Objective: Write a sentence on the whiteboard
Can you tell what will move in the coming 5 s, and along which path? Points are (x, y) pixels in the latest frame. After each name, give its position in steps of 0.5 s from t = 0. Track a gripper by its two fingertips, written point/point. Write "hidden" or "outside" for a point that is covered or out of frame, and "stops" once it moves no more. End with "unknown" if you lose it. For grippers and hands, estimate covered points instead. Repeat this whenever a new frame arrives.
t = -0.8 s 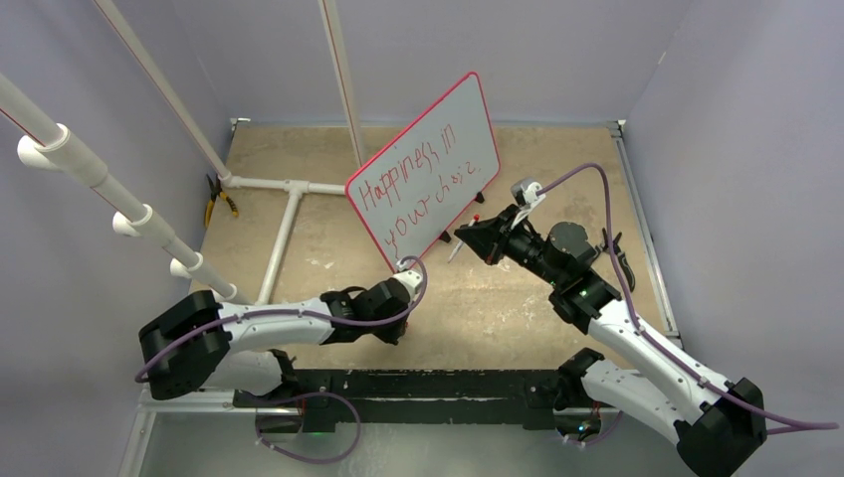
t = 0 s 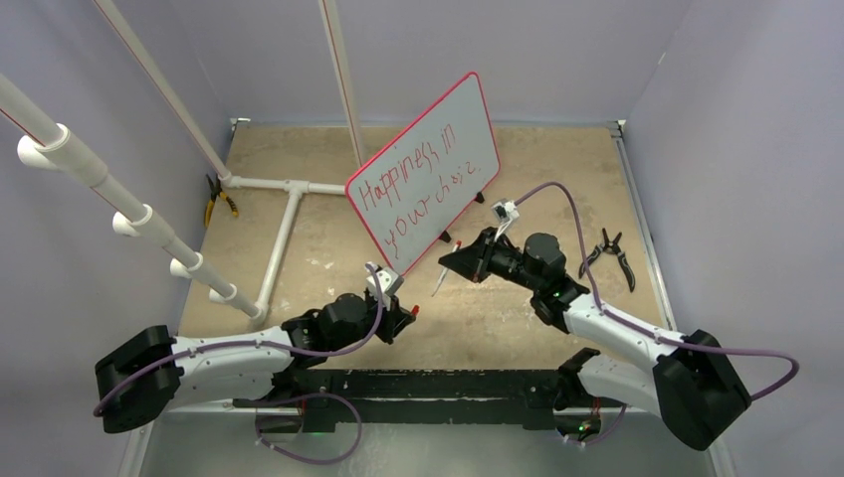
white marker pen: (446, 268) (444, 268) (441, 273) (441, 273) (441, 271) (442, 269) (444, 272) (444, 275) (444, 276) (444, 278) (442, 285)
red marker cap: (414, 312) (422, 310) (423, 308) (425, 305) (429, 299) (431, 295) (432, 299) (433, 302) (433, 304) (434, 304) (431, 311)
robot's left gripper: (413, 313)/(414, 315) (422, 310)/(423, 311) (422, 310)/(424, 311) (423, 308)/(425, 310) (428, 304)/(429, 305) (430, 294)/(431, 295) (423, 283)/(439, 299) (423, 297)/(441, 315) (429, 305)/(439, 314) (437, 310)/(439, 311) (436, 317)/(437, 319)
robot's right gripper: (441, 258)/(441, 257) (439, 258)/(439, 258) (436, 261)/(436, 261) (435, 263)/(436, 263) (434, 265)/(434, 265) (433, 263)/(434, 263) (435, 268)/(435, 267) (436, 266)/(436, 266) (436, 270)/(436, 269) (435, 271)/(435, 271) (433, 282)/(433, 281)

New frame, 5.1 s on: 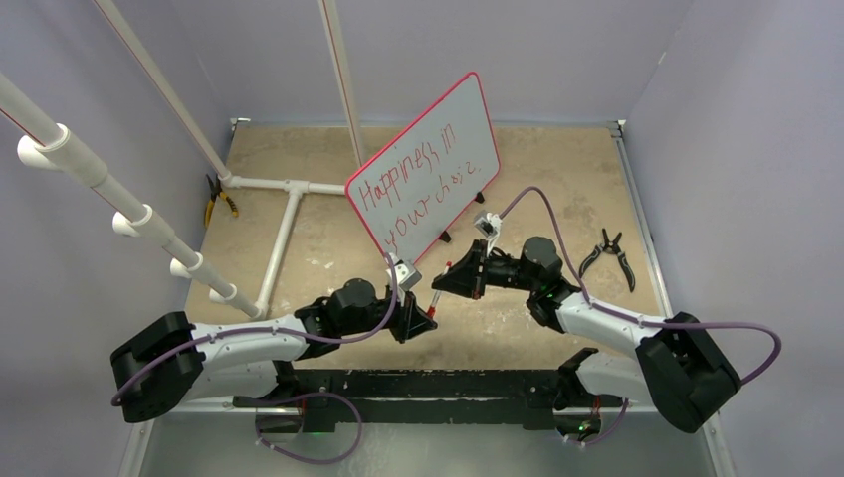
white marker pen: (440, 287) (435, 292) (429, 296) (428, 300) (430, 302) (432, 301) (428, 298) (400, 296) (351, 289) (348, 284) (348, 281)
red marker cap: (430, 314) (425, 317) (421, 321) (418, 327) (421, 329) (422, 329) (418, 326) (393, 325) (353, 318) (352, 309) (352, 303)
robot's left gripper: (435, 318)/(437, 320) (429, 323)/(431, 325) (426, 324)/(427, 326) (431, 298)/(437, 310) (430, 283)/(440, 304) (431, 299)/(438, 313) (439, 307)/(439, 308) (405, 311)/(407, 312) (354, 299)/(357, 298) (332, 278)/(356, 273) (305, 210)/(341, 201)
robot's right gripper: (432, 285)/(432, 284) (429, 292)/(429, 292) (421, 294)/(422, 294) (419, 302)/(419, 302) (423, 304)/(423, 304) (424, 296)/(424, 295) (425, 293)/(429, 287) (451, 226)/(483, 214) (525, 189)/(564, 195) (530, 191)/(569, 198) (534, 190)/(573, 196)

